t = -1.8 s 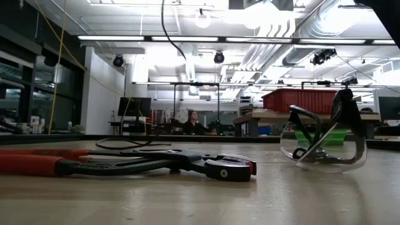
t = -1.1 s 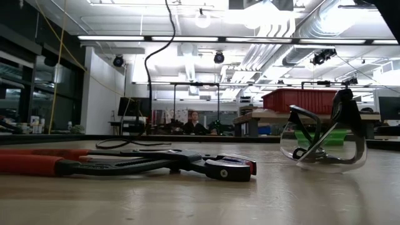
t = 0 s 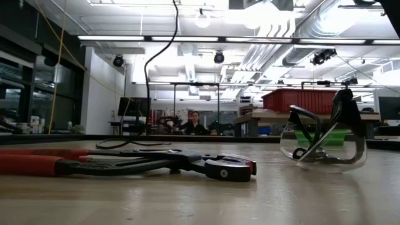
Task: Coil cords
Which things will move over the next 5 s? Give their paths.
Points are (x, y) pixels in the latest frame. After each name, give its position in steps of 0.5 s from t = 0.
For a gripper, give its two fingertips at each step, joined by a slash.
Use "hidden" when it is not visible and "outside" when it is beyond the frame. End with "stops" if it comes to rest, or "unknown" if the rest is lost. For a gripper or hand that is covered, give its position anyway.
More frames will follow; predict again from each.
black cord with power adapter: (148, 80) (146, 80) (124, 83) (125, 82) (128, 81) (135, 82) (149, 84) (153, 84) (147, 82) (135, 76) (137, 77)

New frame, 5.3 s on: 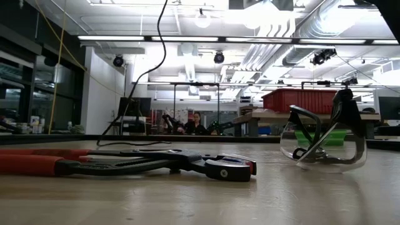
black cord with power adapter: (139, 77) (137, 76) (126, 74) (120, 74) (114, 72) (112, 71) (125, 75) (137, 80) (143, 82) (138, 79) (132, 76)

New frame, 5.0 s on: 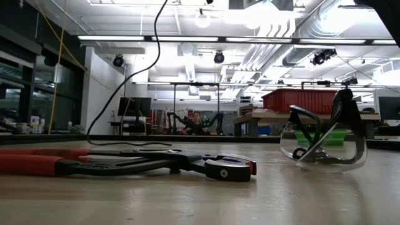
black cord with power adapter: (132, 76) (135, 77) (123, 74) (114, 71) (112, 70) (111, 70) (111, 70) (113, 72) (115, 74) stops

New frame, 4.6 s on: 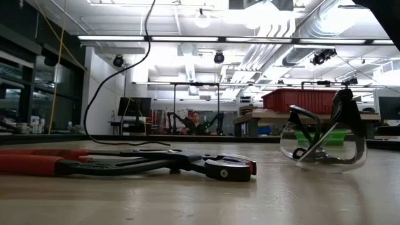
black cord with power adapter: (115, 74) (118, 74) (126, 74) (158, 72) (190, 70) (204, 68) (191, 66) (209, 67) (189, 64) (185, 64) (181, 64)

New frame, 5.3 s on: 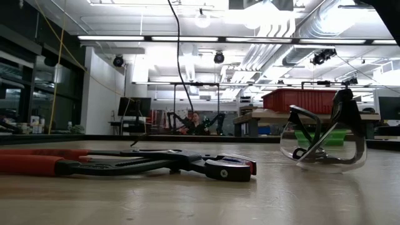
black cord with power adapter: (179, 64) (184, 64) (185, 64) (188, 62) (184, 61) (183, 62) (186, 62) (184, 61) (185, 62) (166, 60) (141, 57)

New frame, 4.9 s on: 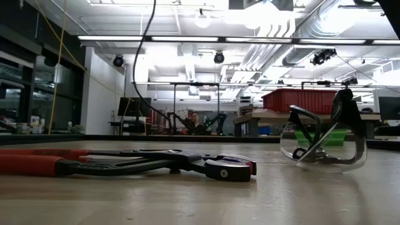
black cord with power adapter: (140, 58) (145, 55) (145, 54) (148, 54) (178, 78) (164, 106) (193, 127) (196, 127) (198, 125) stops
robot's left gripper: outside outside outside outside outside (134, 2)/(134, 2) (145, 79)/(145, 79) (170, 92)/(172, 83) (182, 131)/(195, 115) (188, 134)/(194, 128) (185, 92)/(185, 92)
robot's right gripper: outside outside outside outside outside outside (216, 85)/(216, 85) (234, 86)/(234, 86) (237, 86)/(237, 86) (237, 85)/(237, 85) (238, 65)/(238, 65)

